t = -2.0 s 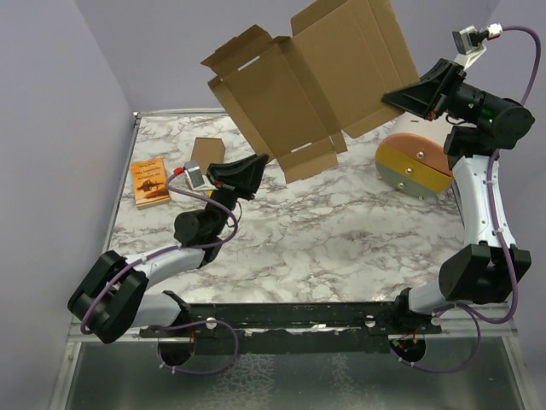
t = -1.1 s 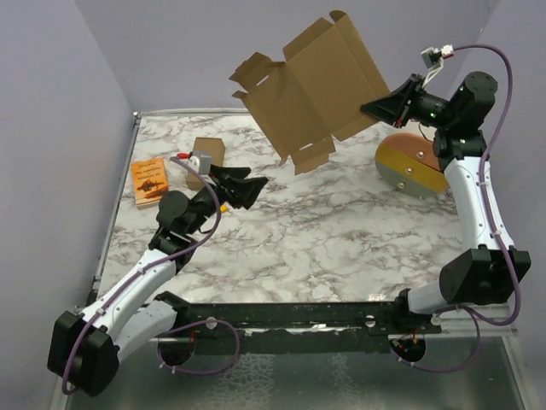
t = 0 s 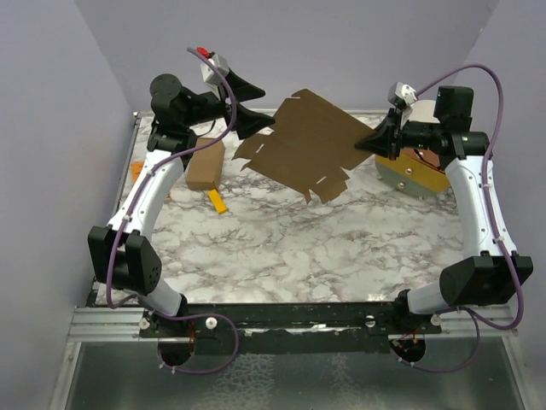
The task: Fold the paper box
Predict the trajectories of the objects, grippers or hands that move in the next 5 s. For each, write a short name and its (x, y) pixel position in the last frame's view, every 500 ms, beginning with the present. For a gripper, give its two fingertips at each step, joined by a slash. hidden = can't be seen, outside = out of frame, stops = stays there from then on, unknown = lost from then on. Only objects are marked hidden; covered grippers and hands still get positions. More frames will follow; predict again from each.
brown cardboard box blank: (305, 145) (296, 152) (287, 159) (284, 164) (286, 167) (286, 168) (288, 169) (290, 169) (293, 171) (289, 173) (283, 177)
robot's left gripper: (263, 92)/(272, 116) (280, 116)/(283, 125) (276, 132)/(276, 132) (250, 140)/(250, 140) (247, 141)/(247, 141) (248, 141)/(248, 141) (250, 141)/(250, 141) (253, 139)/(253, 139) (255, 137)/(255, 137) (255, 138)/(255, 138) (251, 149)/(251, 149)
robot's right gripper: (354, 144)/(355, 143) (343, 155)/(343, 153) (342, 163)/(343, 153) (358, 178)/(363, 153) (345, 184)/(346, 168) (339, 183)/(338, 178) (336, 187)/(334, 179) (331, 186)/(330, 181) (331, 184)/(330, 182) (333, 186)/(331, 157) (348, 167)/(352, 129)

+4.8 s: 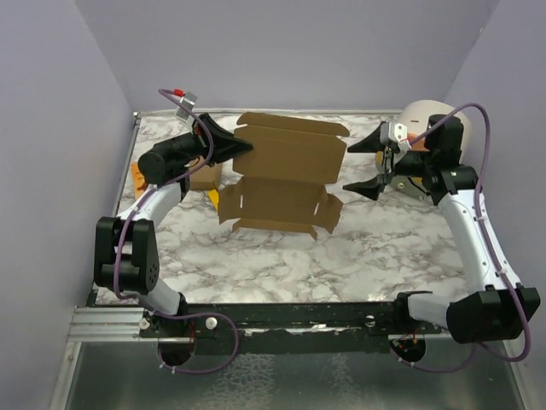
brown cardboard box blank: (284, 174) (282, 180) (282, 181) (282, 180) (279, 179) (287, 168) (297, 153) (294, 141) (294, 148) (298, 148) (303, 150)
robot's left gripper: (251, 143)/(251, 143) (251, 152)/(251, 152) (254, 154)/(254, 154) (255, 155)/(255, 155) (255, 153)/(255, 153) (255, 153)/(255, 153) (199, 148)/(215, 161) (224, 180)/(236, 183) (236, 170)/(242, 174) (246, 165)/(247, 166) (254, 152)/(254, 153)
robot's right gripper: (343, 185)/(347, 149) (348, 154)/(351, 118) (311, 165)/(311, 140) (310, 166)/(310, 147) (317, 162)/(318, 147) (315, 161)/(316, 159) (336, 137)/(337, 135) (345, 129)/(345, 128) (348, 133)/(347, 133) (348, 142)/(347, 142) (342, 155)/(341, 155)

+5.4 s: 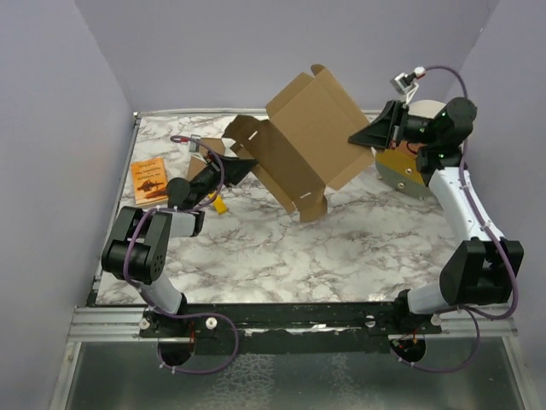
brown cardboard box blank: (303, 144) (304, 133) (304, 121) (305, 115) (306, 116) (303, 126) (299, 133) (303, 126) (307, 147) (307, 163) (306, 178)
robot's left gripper: (254, 158)/(256, 159) (242, 179)/(246, 179) (247, 149)/(253, 150) (253, 145)/(257, 144) (261, 141)/(261, 141) (264, 143)/(264, 143) (252, 164)/(259, 159) (229, 188)/(241, 184) (238, 179)/(245, 177) (209, 167)/(229, 170) (205, 172)/(228, 178)
robot's right gripper: (349, 138)/(348, 138) (360, 109)/(360, 108) (359, 112)/(359, 112) (359, 113)/(359, 112) (359, 114)/(359, 113) (335, 142)/(335, 141) (339, 137)/(339, 136) (350, 127)/(351, 126) (349, 138)/(349, 138) (348, 150)/(349, 149) (333, 175)/(334, 173)

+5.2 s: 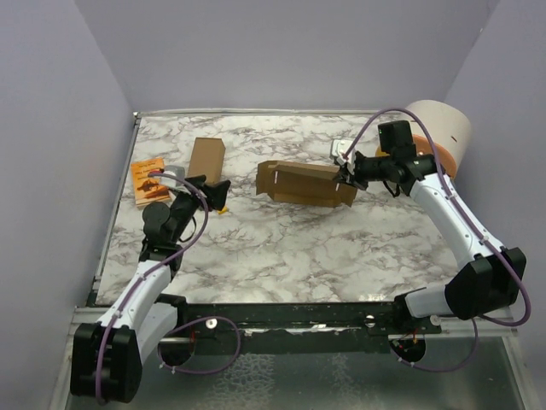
brown cardboard box blank: (305, 184) (305, 186) (305, 189) (307, 190) (308, 191) (309, 192) (309, 191) (309, 190) (308, 187) (306, 176) (304, 170)
robot's left gripper: (206, 175)/(228, 180) (217, 189)/(227, 190) (227, 176)/(234, 178) (251, 176)/(257, 180) (256, 187)/(263, 193) (259, 185)/(269, 196) (260, 189)/(270, 199) (259, 186)/(273, 196) (258, 182)/(273, 193) (257, 176)/(272, 188) (253, 169)/(267, 181)
robot's right gripper: (334, 180)/(334, 178) (334, 183)/(335, 182) (336, 184)/(336, 182) (335, 186)/(335, 184) (333, 190)/(333, 188) (332, 193)/(332, 191) (331, 195)/(331, 193) (330, 196)/(330, 194) (328, 195)/(328, 193) (326, 176)/(326, 175) (324, 157)/(324, 156)

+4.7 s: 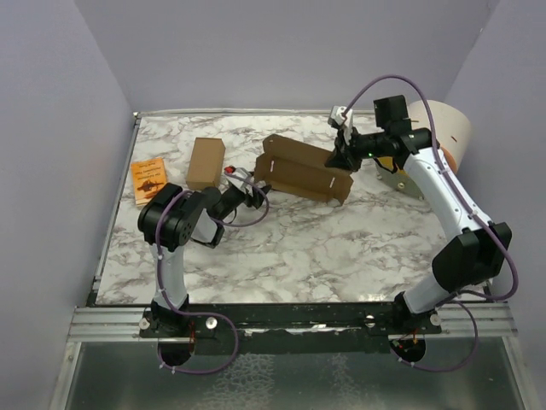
brown cardboard box blank: (304, 169) (304, 171) (301, 180) (298, 183) (297, 185) (298, 186) (296, 189) (298, 185) (302, 178) (300, 185) (300, 186)
robot's left gripper: (255, 172)/(270, 184) (244, 166)/(259, 177) (242, 137)/(256, 157) (267, 156)/(269, 165) (270, 162)/(270, 162) (270, 163)/(270, 163) (270, 164)/(270, 164) (224, 160)/(236, 168) (219, 183)/(234, 192) (228, 184)/(239, 192) (242, 179)/(250, 188)
robot's right gripper: (324, 165)/(325, 163) (324, 156)/(324, 155) (324, 160)/(324, 159) (323, 163)/(323, 161) (322, 168)/(323, 158) (324, 172)/(324, 159) (328, 168)/(328, 167) (337, 158)/(338, 156) (336, 166)/(336, 165) (333, 176)/(333, 174) (332, 178)/(332, 176)

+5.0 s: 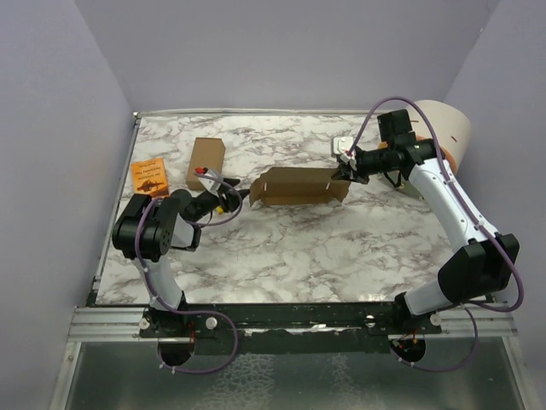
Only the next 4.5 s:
brown cardboard box blank: (300, 186) (302, 187) (304, 188) (304, 186) (305, 184) (304, 177) (303, 173) (301, 171) (300, 167) (298, 163)
robot's left gripper: (241, 180)/(249, 189) (252, 182)/(259, 194) (257, 181)/(265, 196) (261, 182)/(270, 195) (262, 182)/(271, 193) (261, 178)/(271, 188) (261, 174)/(271, 185) (266, 172)/(274, 180) (268, 168)/(275, 175) (265, 166)/(271, 172)
robot's right gripper: (332, 178)/(332, 176) (331, 178)/(331, 176) (331, 178)/(331, 177) (330, 178)/(330, 177) (330, 179)/(330, 178) (326, 169)/(326, 168) (326, 174)/(326, 172) (323, 173)/(323, 172) (322, 173)/(322, 172) (320, 166)/(321, 165)

